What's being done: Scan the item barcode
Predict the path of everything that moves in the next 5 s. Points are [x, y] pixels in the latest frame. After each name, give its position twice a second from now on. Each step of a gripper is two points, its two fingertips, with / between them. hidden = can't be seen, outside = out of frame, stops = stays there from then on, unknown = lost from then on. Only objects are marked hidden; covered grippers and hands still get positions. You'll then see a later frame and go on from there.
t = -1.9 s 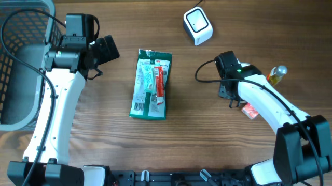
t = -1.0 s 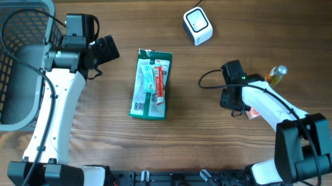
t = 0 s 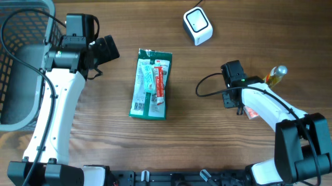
red stick packet: [159, 85] [159, 85] [159, 85] [159, 85] [159, 85] [159, 85] [160, 86] [161, 86] [164, 83] [163, 79] [163, 75]
robot's left gripper: [85, 57]/[112, 48] [85, 57]/[112, 48] [85, 57]/[112, 48] [85, 57]/[112, 48] [85, 57]/[112, 48] [85, 57]/[112, 48] [85, 57]/[112, 48] [85, 57]/[112, 48] [85, 57]/[112, 48] [132, 57]/[148, 55] [152, 60]/[160, 61]
robot's right gripper: [238, 100]/[238, 100] [242, 111]/[243, 110] [187, 75]/[201, 73] [164, 87]/[172, 86] [160, 100]/[167, 98] [159, 98]/[165, 97] [160, 99]/[160, 99] [168, 100]/[168, 100] [171, 97]/[171, 96] [168, 97]/[168, 97] [166, 92]/[166, 92]

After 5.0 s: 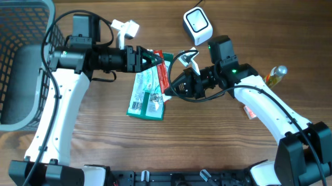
red stick packet: [163, 75] [163, 75] [163, 75] [153, 71] [149, 69] [148, 68] [144, 66] [140, 65] [139, 65] [139, 66] [140, 71]
robot's left gripper: [152, 60]/[160, 61] [165, 62]/[167, 63] [166, 62]/[166, 62] [154, 56]/[154, 56] [152, 55]/[152, 55] [152, 54]/[152, 54] [147, 52]/[147, 52] [138, 49]/[138, 49] [139, 49]/[139, 49] [139, 49]/[139, 49] [132, 49]/[134, 48]
robot's right gripper: [166, 92]/[166, 92] [166, 92]/[166, 92] [167, 93]/[165, 89] [166, 89]/[164, 85] [161, 93]/[158, 88] [156, 88]/[155, 86] [149, 86]/[149, 84] [147, 84]/[148, 82] [143, 84]/[144, 83] [142, 83]/[142, 83] [146, 89]/[146, 89]

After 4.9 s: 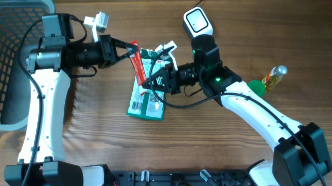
red stick packet: [139, 68] [145, 85] [148, 96] [151, 84] [168, 48] [191, 20] [196, 15] [213, 25] hidden hidden [213, 76]
robot's left gripper: [135, 49]/[135, 48] [116, 55]/[130, 47] [88, 63]/[112, 53] [85, 63]/[110, 53] stops
robot's right gripper: [144, 87]/[144, 86] [154, 103]/[154, 103] [159, 110]/[160, 110] [156, 98]/[156, 98] [172, 64]/[172, 64] [205, 32]/[205, 31] [213, 34]/[214, 34] [220, 33]/[221, 32] [218, 34]/[219, 34] [219, 37]/[219, 37] [221, 82]/[221, 82]

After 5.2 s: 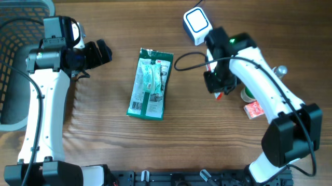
red stick packet: [213, 76] [212, 95] [213, 96] [213, 96] [213, 96] [213, 96] [213, 96] [213, 96] [213, 96] [215, 96] [221, 96]
robot's right gripper: [216, 92]/[217, 92] [212, 103]/[216, 103] [206, 96]/[224, 95] [193, 85]/[209, 86] [187, 90]/[200, 90] [193, 90]/[201, 90] [196, 92]/[200, 92] [196, 95]/[200, 95] [197, 94]/[201, 94] [202, 95]/[205, 95] [214, 99]/[217, 99]

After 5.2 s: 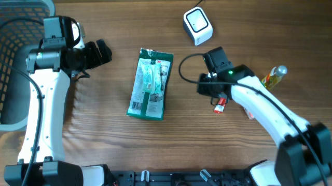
robot's left gripper: [85, 63]/[109, 53] [85, 63]/[109, 53] [85, 63]/[109, 53] [85, 63]/[109, 53] [85, 63]/[109, 53] [85, 63]/[109, 53] [86, 62]/[111, 52] [112, 76]/[125, 71] [133, 83]/[143, 81] [134, 84]/[148, 81] [135, 80]/[146, 78]
robot's right gripper: [201, 89]/[206, 90] [155, 90]/[176, 90] [142, 96]/[163, 94] [143, 98]/[164, 97] [150, 89]/[166, 88] [154, 88]/[171, 88] [165, 86]/[180, 87] [168, 86]/[183, 87] stops

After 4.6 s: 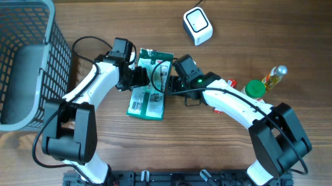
small mint-green packet: [151, 78] [151, 78] [153, 78] [152, 79] [151, 78] [155, 79] [159, 82] [159, 82] [160, 82] [160, 82] [162, 83]
robot's left gripper: [133, 85]/[148, 82] [135, 80]/[146, 78] [141, 77]/[150, 75] [151, 80]/[153, 79] [151, 80]/[151, 80] [155, 82]/[155, 82] [161, 82]/[161, 82] [160, 84]/[164, 83] [158, 91]/[163, 90] [157, 93]/[160, 93] [144, 96]/[156, 95]
robot's right gripper: [169, 87]/[184, 88] [169, 87]/[184, 88] [168, 87]/[184, 88] [168, 87]/[184, 89] [158, 86]/[174, 87] [159, 75]/[168, 77] [160, 74]/[166, 75] [163, 70]/[164, 71] stops

